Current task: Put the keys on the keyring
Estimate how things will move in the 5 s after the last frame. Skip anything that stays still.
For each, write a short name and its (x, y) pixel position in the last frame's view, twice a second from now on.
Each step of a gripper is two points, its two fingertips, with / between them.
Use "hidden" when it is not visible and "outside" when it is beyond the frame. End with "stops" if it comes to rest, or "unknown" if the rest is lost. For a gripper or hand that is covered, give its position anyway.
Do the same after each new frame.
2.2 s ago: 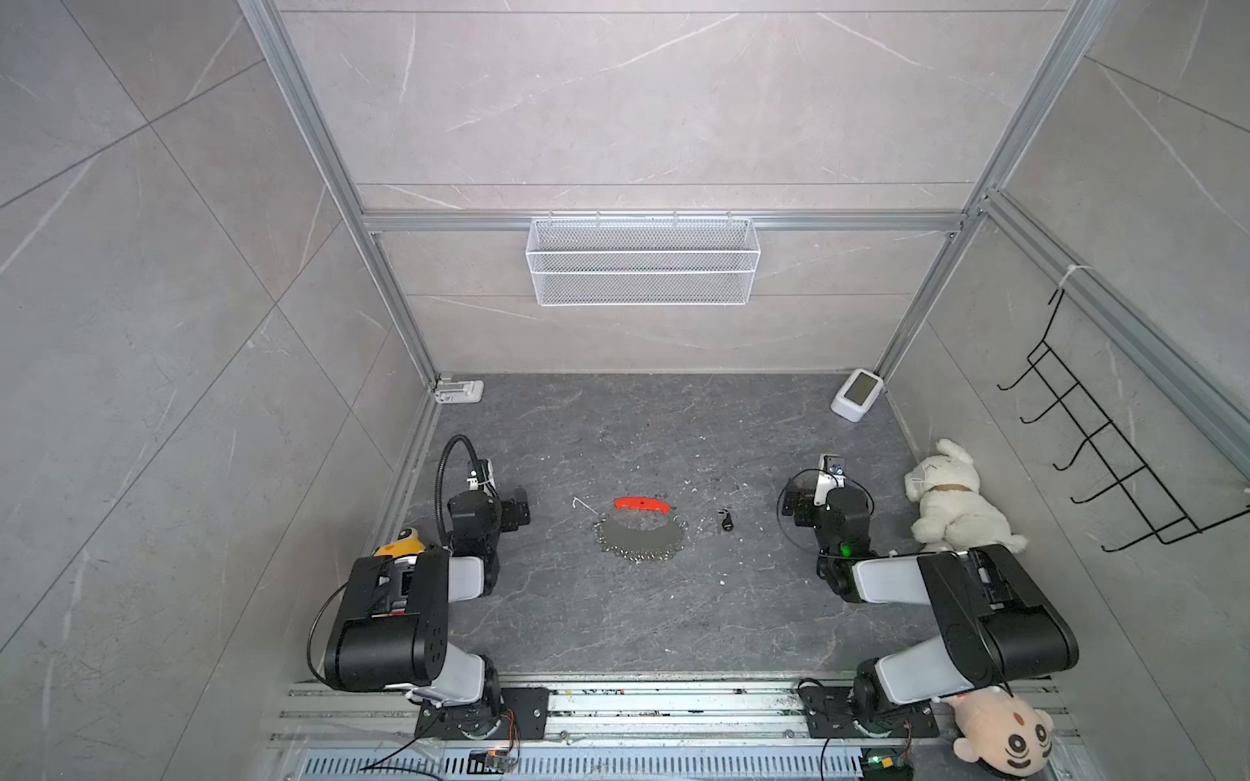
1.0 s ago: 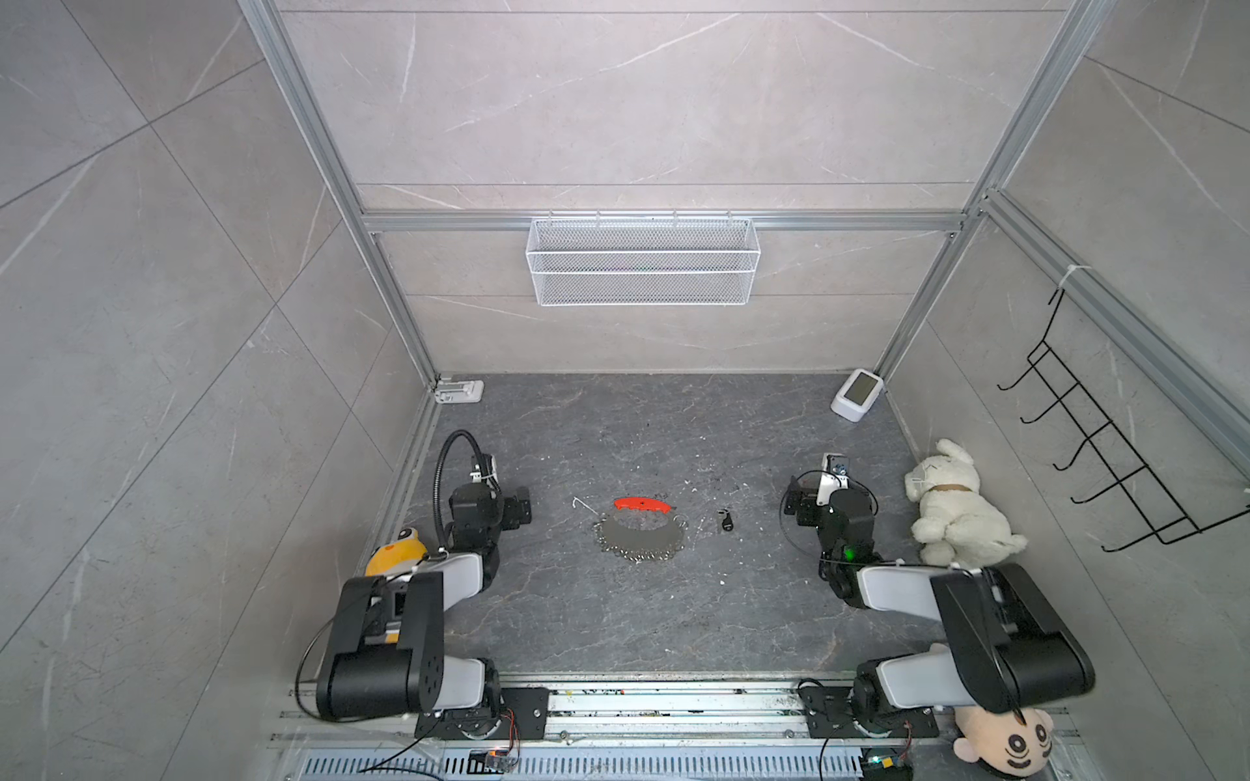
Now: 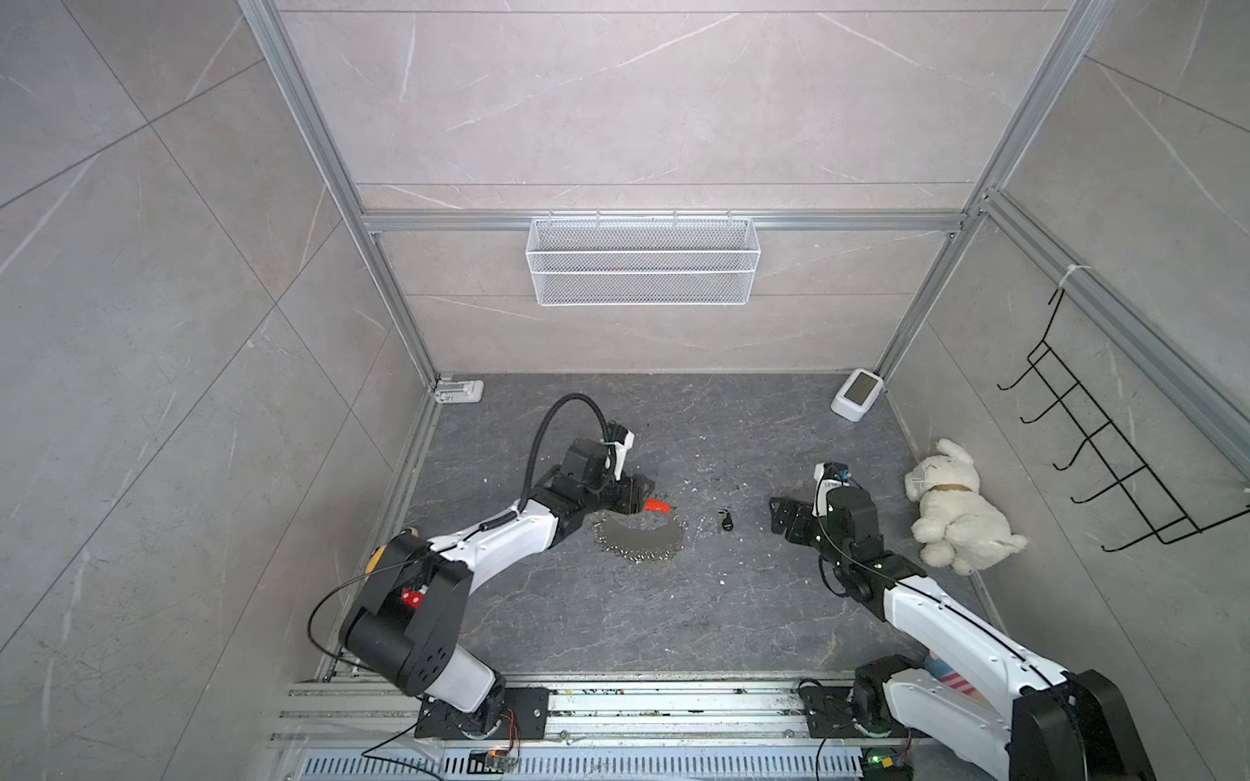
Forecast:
metal keyring plate with red handle: (641, 529) (641, 529) (641, 529) (641, 529) (643, 528) (656, 520) (660, 513) (651, 513) (676, 508) (664, 489) (651, 484)
robot's left gripper: (626, 480)/(650, 485) (665, 515)/(678, 523) (677, 521)/(687, 528) (679, 524)/(688, 531) (684, 531)/(684, 531) (676, 506)/(676, 506) (666, 496)/(666, 496) (659, 479)/(659, 479) stops
robot's right gripper: (772, 501)/(809, 509) (762, 495)/(792, 500) (762, 492)/(791, 497) (762, 492)/(791, 497) (762, 493)/(791, 497) (779, 454)/(803, 461) (722, 446)/(737, 442) (670, 470)/(675, 464) (664, 468)/(668, 463) stops

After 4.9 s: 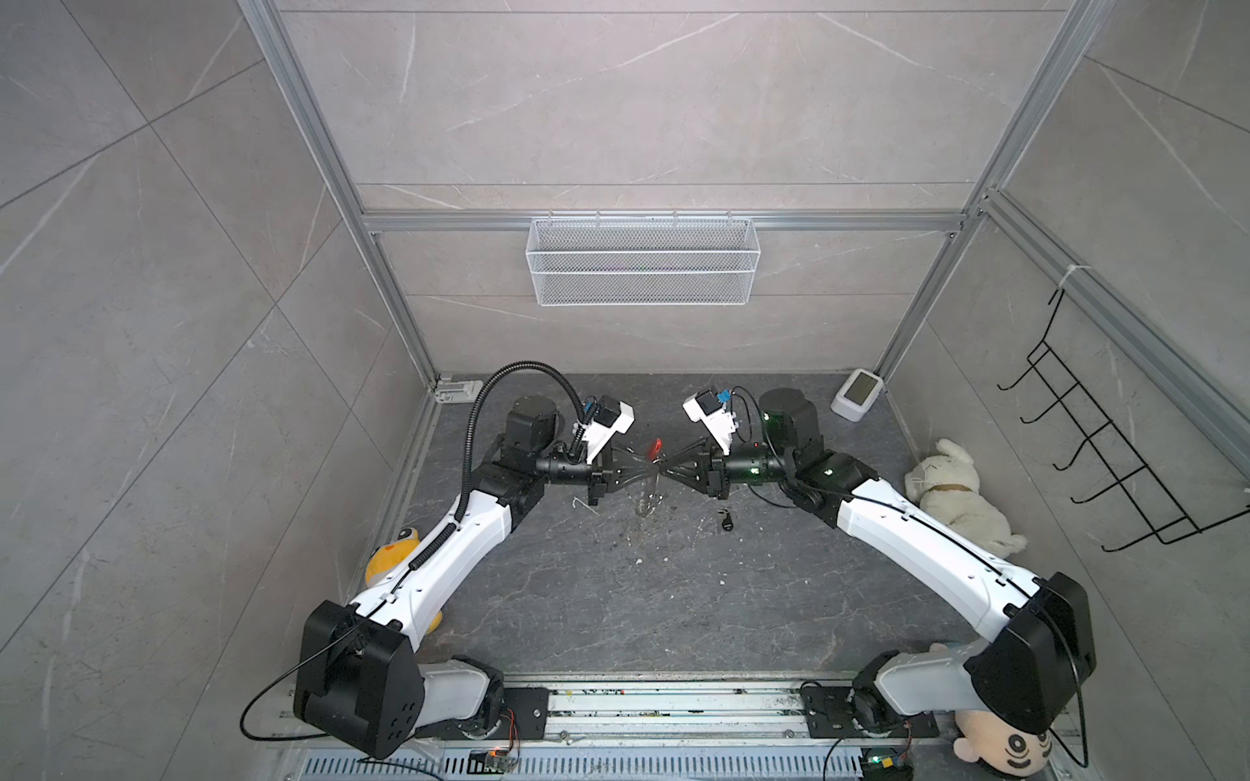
metal keyring plate with red handle: (650, 482) (655, 491) (660, 500) (654, 453) (642, 441) (632, 433) (622, 436) (613, 441) (615, 439) (619, 432) (613, 441)
robot's left gripper: (658, 471)/(658, 471) (656, 469)/(656, 469) (649, 454)/(655, 466) (584, 414)/(605, 421) (613, 420)/(624, 425) (618, 416)/(626, 422) (587, 406)/(595, 410) (602, 400)/(605, 402) stops
robot's right gripper: (659, 470)/(661, 465) (657, 464)/(657, 464) (659, 460)/(659, 460) (652, 436)/(652, 436) (632, 420)/(632, 420) (624, 407)/(624, 407) (625, 405)/(625, 405) (621, 398)/(621, 398) stops

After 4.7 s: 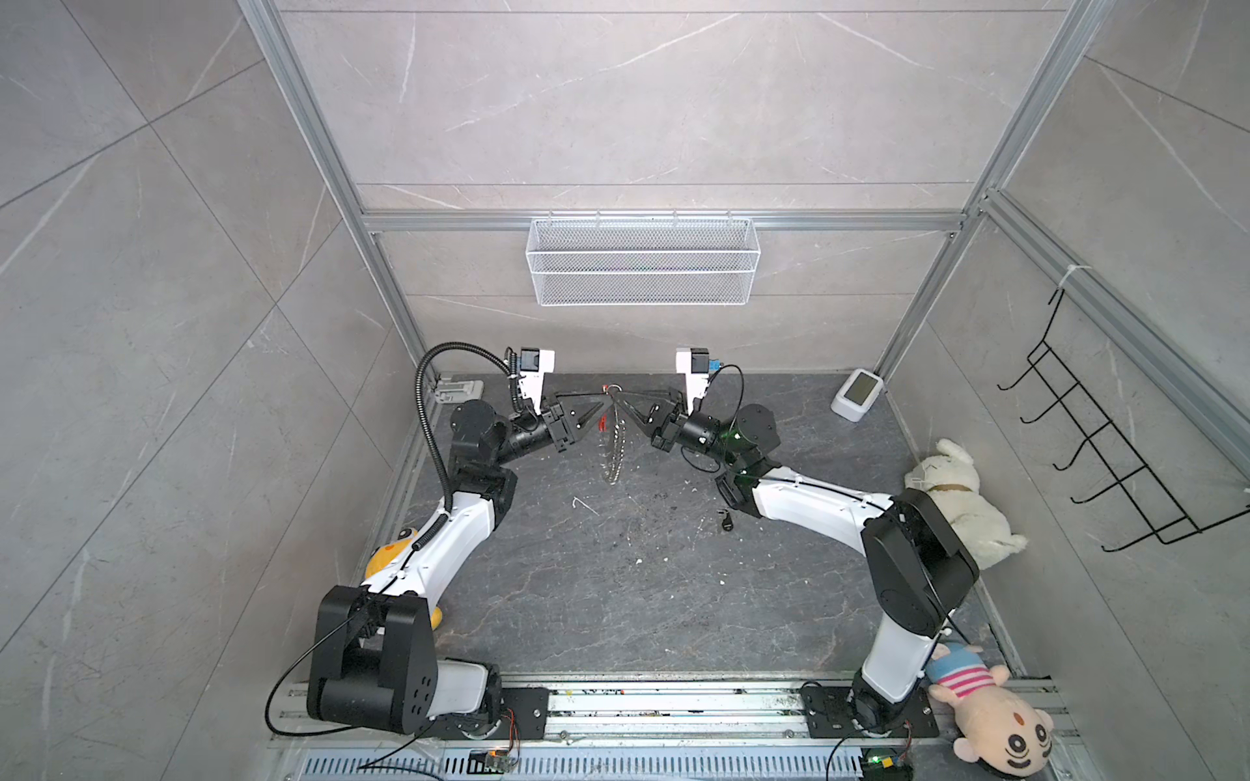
metal keyring plate with red handle: (611, 441) (614, 441) (615, 441) (611, 442) (607, 443) (605, 445) (631, 481) (631, 507) (624, 505) (640, 510) (626, 507)
robot's left gripper: (609, 398)/(612, 400) (609, 400)/(612, 403) (600, 400)/(603, 403) (602, 399)/(604, 401) (603, 398)/(603, 398) (599, 405)/(599, 405) (621, 450)/(621, 450) (623, 479)/(623, 479) stops
robot's right gripper: (616, 395)/(616, 395) (615, 394)/(615, 394) (613, 400)/(613, 400) (610, 403)/(610, 403) (606, 401)/(606, 401) (609, 409)/(612, 404) (695, 429)/(739, 427) (739, 498)/(752, 499) (725, 508)/(734, 512) stops

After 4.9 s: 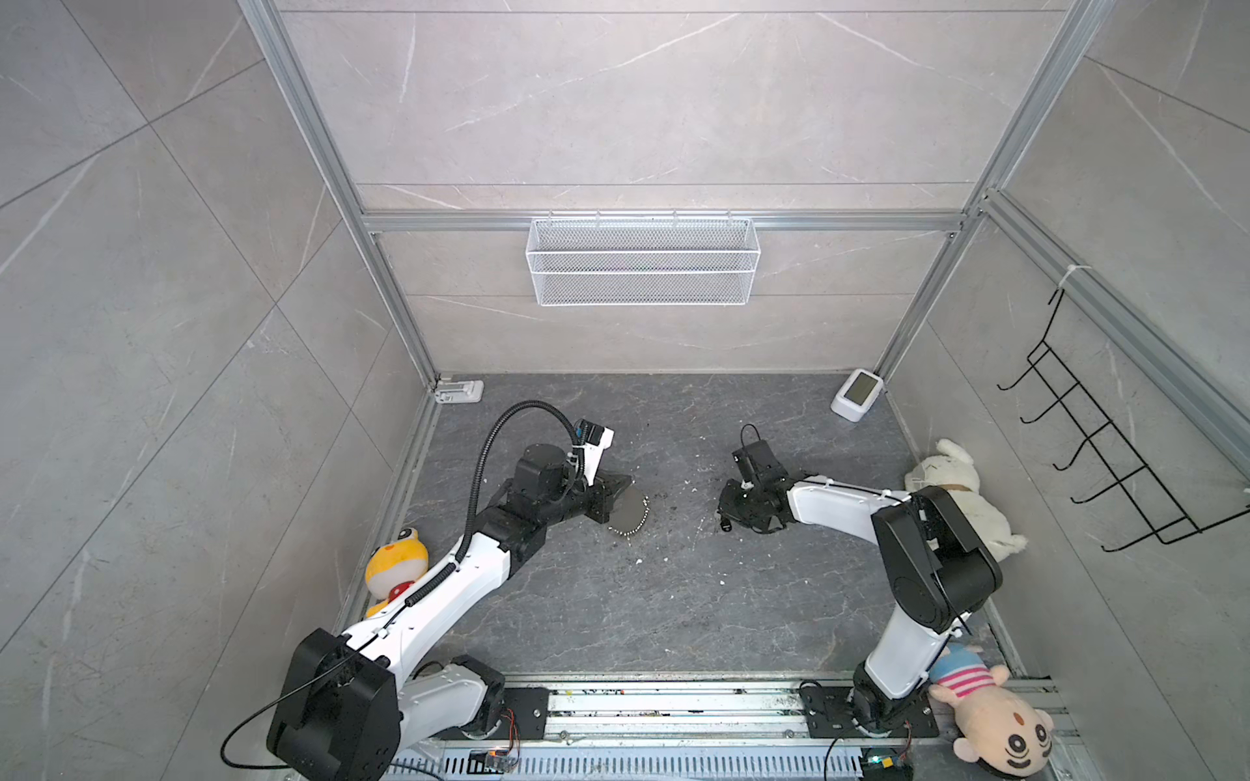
metal keyring plate with red handle: (627, 508) (624, 505) (625, 498) (639, 495) (652, 506) (657, 502) (658, 501) (657, 503) stops
key with black tag: (727, 519) (722, 490) (706, 477) (681, 483) (668, 482) stops
robot's left gripper: (629, 480)/(629, 480) (629, 481)/(629, 481) (623, 461)/(623, 461) (634, 465)/(634, 465) (650, 477)/(650, 477) stops
robot's right gripper: (724, 509)/(729, 512) (725, 505)/(725, 505) (727, 459)/(727, 459) (683, 475)/(683, 475) (670, 468)/(670, 468) (668, 472)/(668, 472) (663, 476)/(663, 476) (661, 474)/(661, 474) (658, 468)/(658, 468) (673, 474)/(673, 474) (678, 483)/(678, 483)

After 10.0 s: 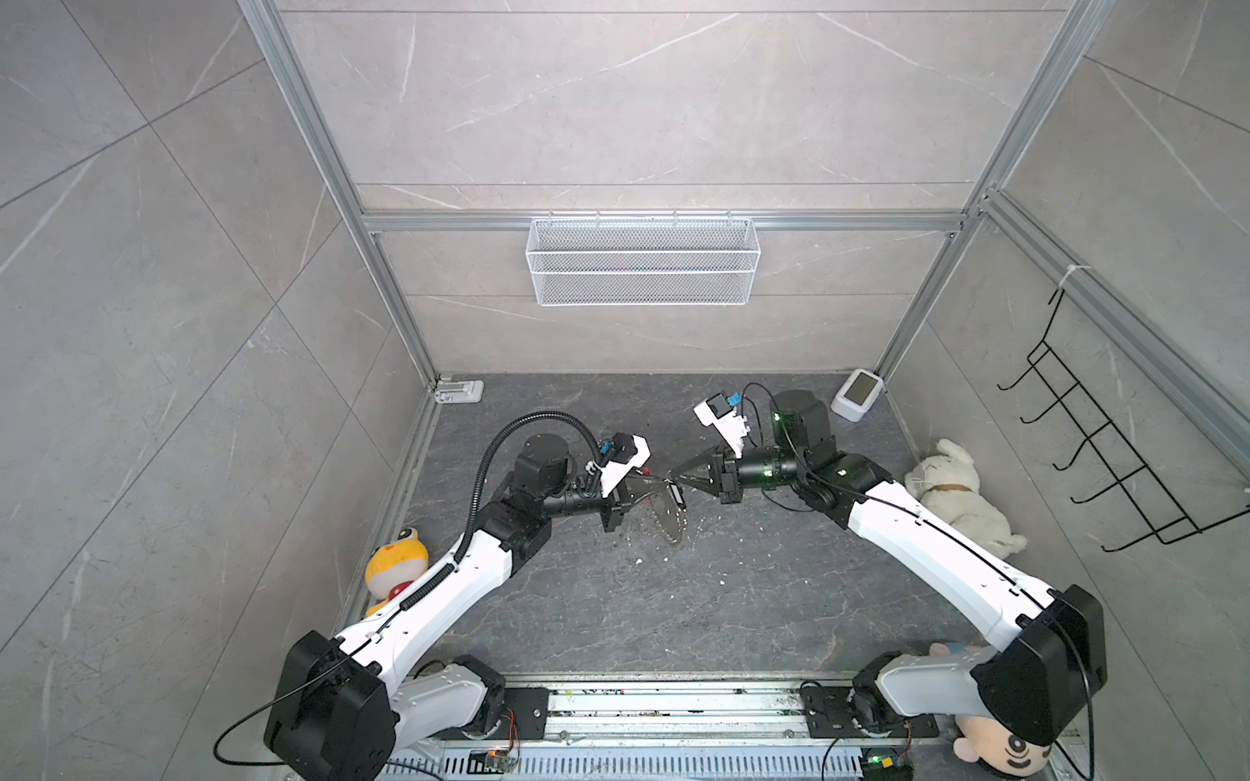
key with black tag: (676, 492) (672, 494) (669, 496) (668, 495) (669, 493) (673, 492) (681, 487) (705, 501) (729, 515) stops
robot's right gripper: (673, 474)/(673, 474) (674, 479)/(674, 479) (675, 482)/(675, 482) (675, 482)/(675, 482) (674, 480)/(674, 480) (677, 478)/(677, 478) (683, 469)/(683, 469) (726, 513)/(726, 513) (730, 522)/(730, 522) (726, 501)/(740, 501) (688, 473)/(691, 469)

